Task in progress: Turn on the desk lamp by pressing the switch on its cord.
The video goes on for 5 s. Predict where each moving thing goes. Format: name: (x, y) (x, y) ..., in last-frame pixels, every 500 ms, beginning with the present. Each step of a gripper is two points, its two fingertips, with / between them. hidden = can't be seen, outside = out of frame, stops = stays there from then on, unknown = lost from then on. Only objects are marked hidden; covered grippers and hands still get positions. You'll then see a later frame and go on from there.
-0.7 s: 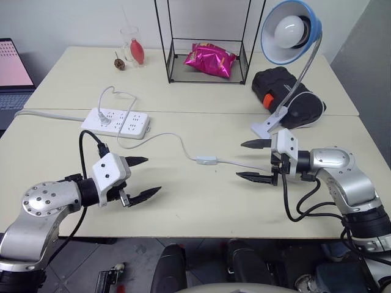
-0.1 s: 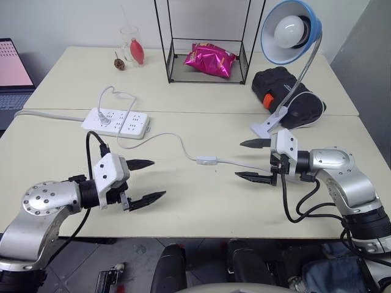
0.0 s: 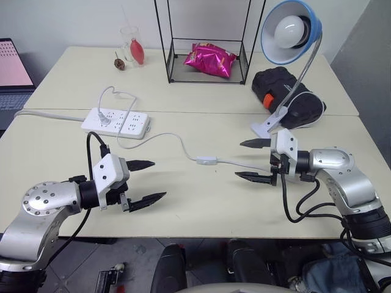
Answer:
left gripper: (155, 164)/(167, 192) (160, 164)/(170, 193) (162, 164)/(172, 195) (162, 166)/(171, 196) (170, 158)/(178, 189) (183, 149)/(191, 180) (194, 151)/(201, 180) (198, 154)/(203, 176) (202, 158)/(205, 172) (204, 160)/(205, 169) (203, 161)/(205, 171)
right gripper: (239, 144)/(235, 173) (225, 144)/(221, 170) (215, 147)/(212, 166) (211, 154)/(209, 163) (210, 156)/(209, 163) (209, 157)/(209, 165) (210, 158)/(210, 166) stops

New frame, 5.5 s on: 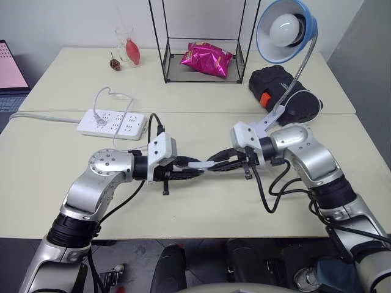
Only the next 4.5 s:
left gripper: (202, 162)/(204, 172) (199, 161)/(202, 174) (196, 160)/(199, 176) (194, 158)/(198, 177) (195, 159)/(200, 174) (196, 162)/(200, 172) (191, 162)/(195, 176) (177, 163)/(181, 184) (166, 165)/(172, 184) (163, 163)/(172, 180)
right gripper: (206, 161)/(207, 169) (206, 161)/(207, 169) (206, 160)/(206, 168) (205, 159)/(206, 168) (206, 160)/(207, 168) (207, 160)/(208, 169) (207, 161)/(208, 169) (206, 159)/(206, 168) (214, 151)/(215, 168) (226, 143)/(227, 172)

